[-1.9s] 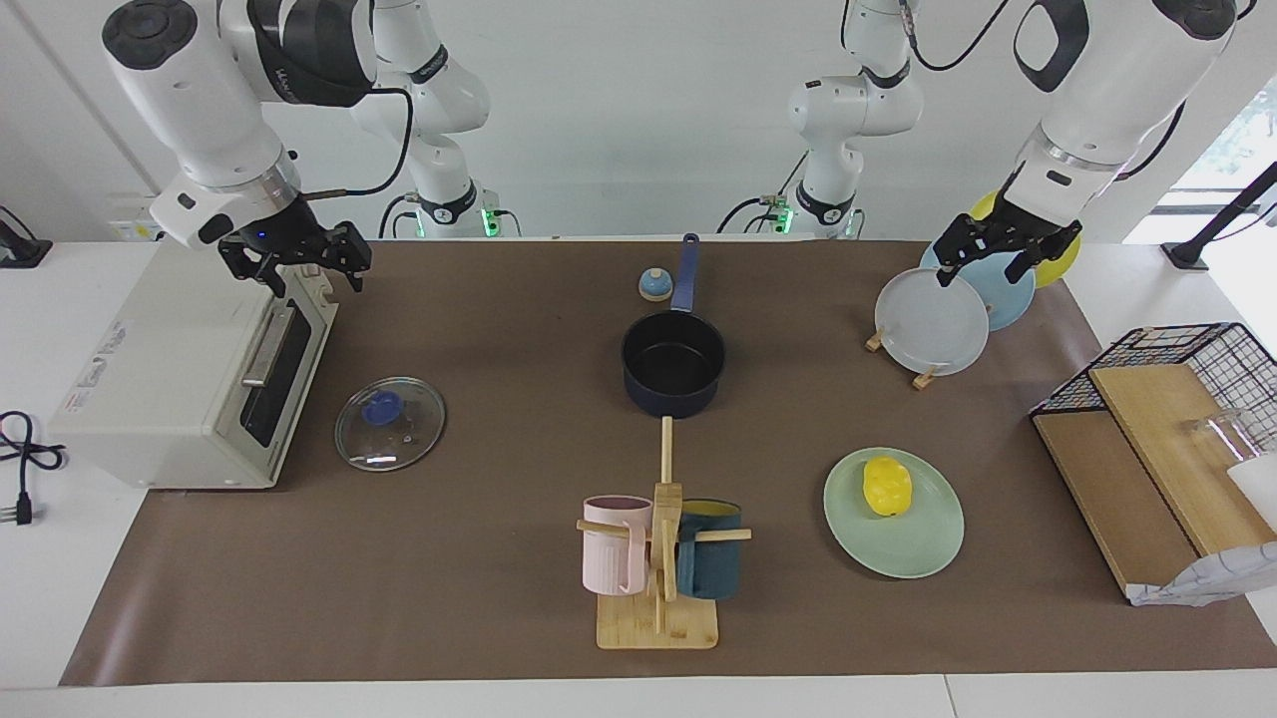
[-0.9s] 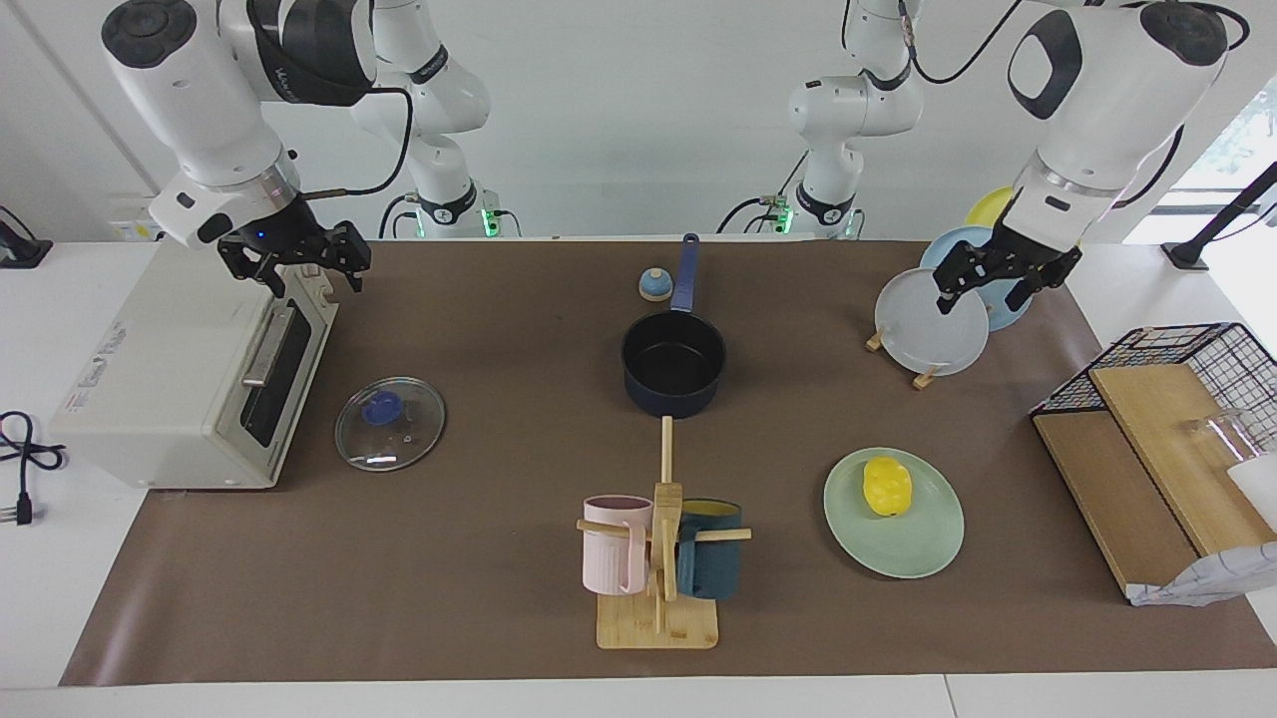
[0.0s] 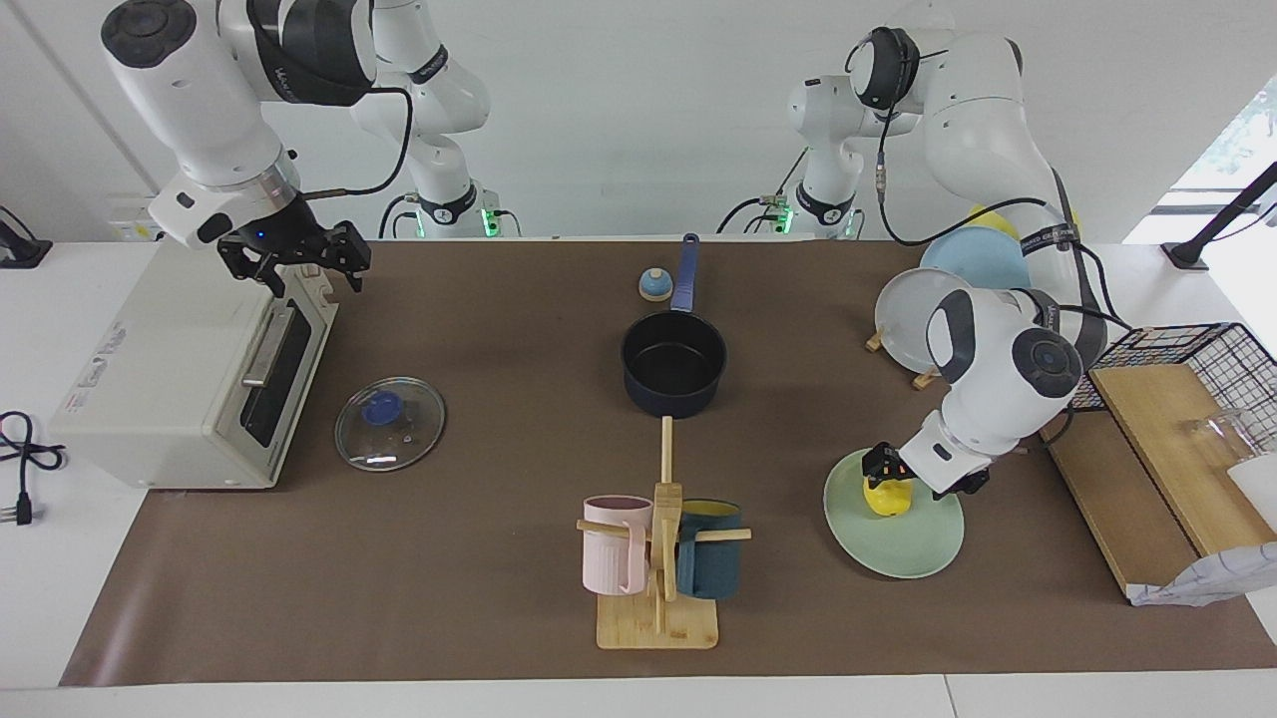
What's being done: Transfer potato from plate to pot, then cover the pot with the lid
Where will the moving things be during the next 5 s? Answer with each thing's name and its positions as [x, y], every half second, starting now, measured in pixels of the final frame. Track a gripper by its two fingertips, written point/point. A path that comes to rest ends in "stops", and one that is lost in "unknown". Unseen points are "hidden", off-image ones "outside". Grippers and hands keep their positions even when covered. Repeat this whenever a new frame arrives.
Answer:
yellow potato: [886, 485] [888, 487] [892, 489] [877, 443] [760, 393] [685, 360] [675, 356] stops
robot's left gripper: [876, 487]/[936, 497] [872, 493]/[931, 503] [876, 497]/[916, 504] [854, 448]/[896, 448] [699, 376]/[738, 375] [665, 369]/[700, 370] [656, 368]/[691, 368] [653, 370]/[686, 370] [648, 368]/[693, 368] [761, 333]/[824, 328] [964, 316]/[1033, 316]

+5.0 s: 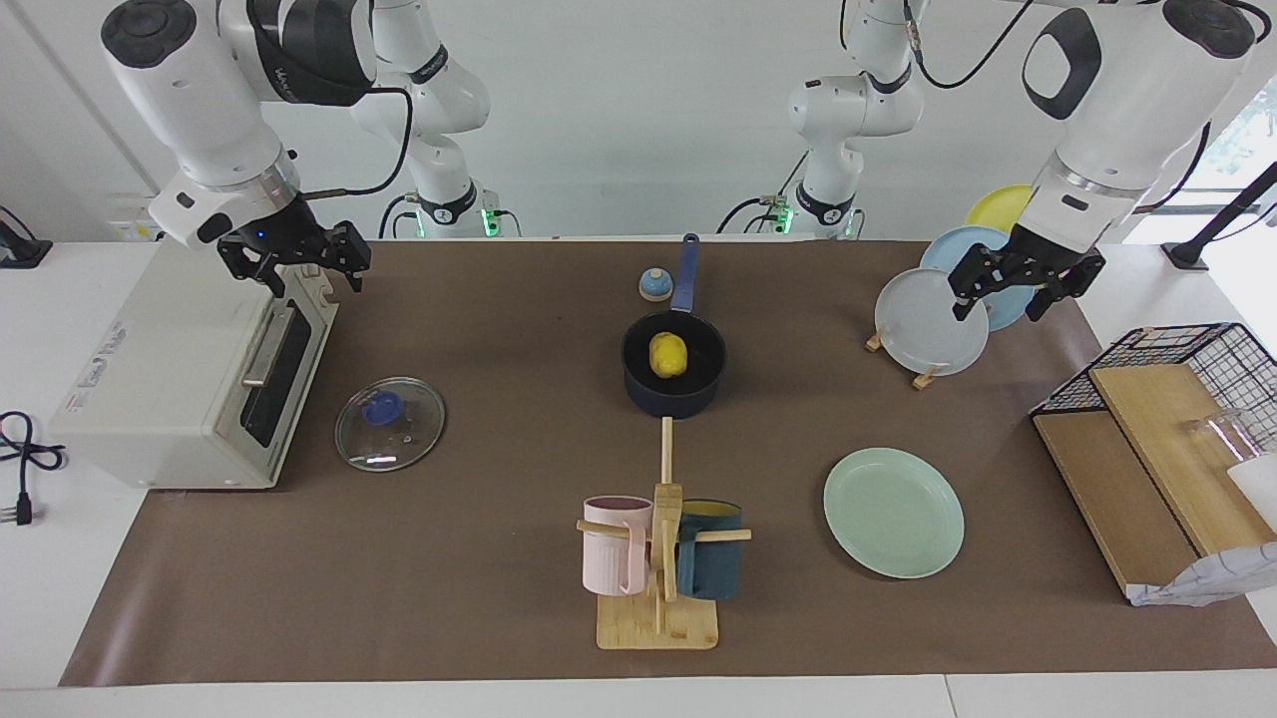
robot's left gripper: [960, 316]/[1029, 316] [966, 306]/[1034, 306] [966, 276]/[1033, 275] stops
robot's right gripper: [283, 292]/[355, 287] [283, 292]/[355, 287] [283, 292]/[355, 287] [283, 292]/[355, 287] [284, 292]/[355, 287] [322, 315]/[392, 302] [347, 404]/[408, 384] [356, 415]/[411, 395] [353, 418]/[405, 401] [362, 422]/[412, 404] [367, 420]/[405, 406]

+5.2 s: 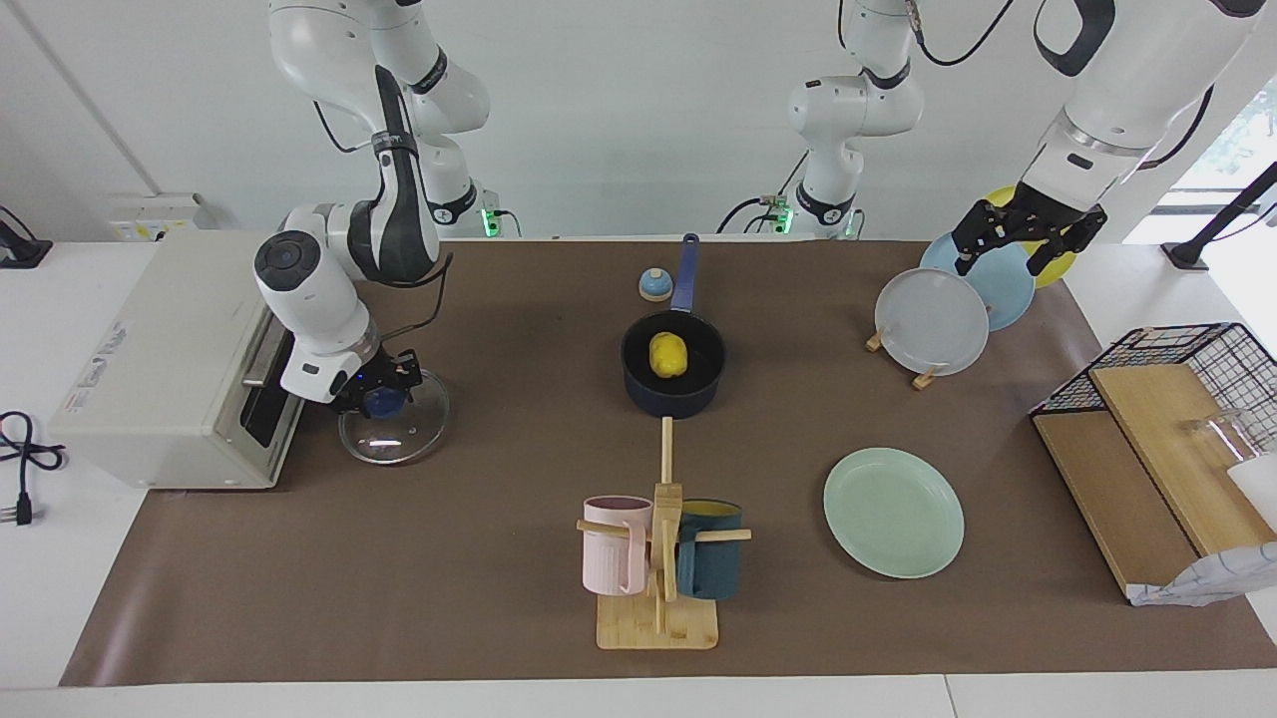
glass lid with blue knob: [393, 417] [500, 381] [583, 348] [626, 325] [646, 325] [666, 341] [671, 353] stops
robot's right gripper: [370, 414]/[408, 399] [472, 374]/[513, 362] [568, 335]/[608, 330] [610, 311]/[649, 308] [628, 314]/[667, 309] [647, 332]/[686, 327] [654, 346]/[692, 342] stops

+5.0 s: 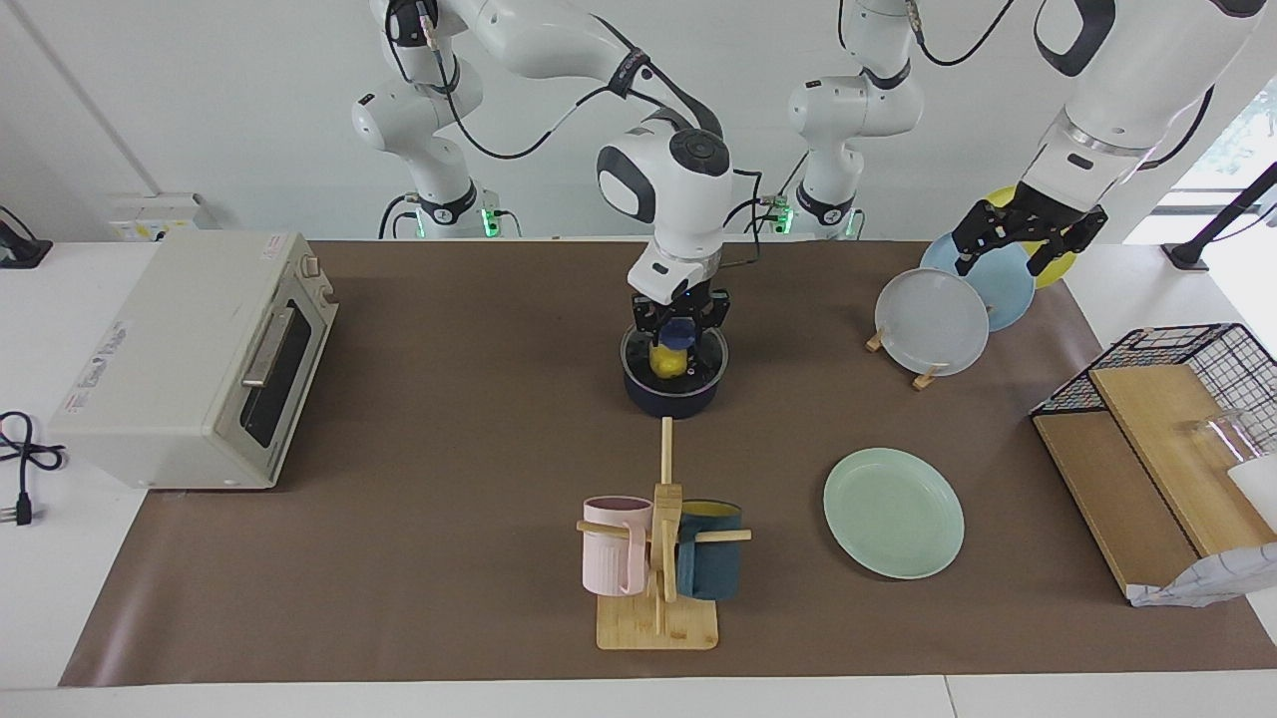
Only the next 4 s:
robot's right gripper: [656, 344]/[694, 342] [648, 344]/[702, 341] [592, 339]/[655, 343] [434, 323]/[505, 322] [323, 288]/[394, 278] [323, 282]/[394, 273] [312, 283]/[383, 275] [298, 286]/[369, 279] [295, 284]/[368, 277]

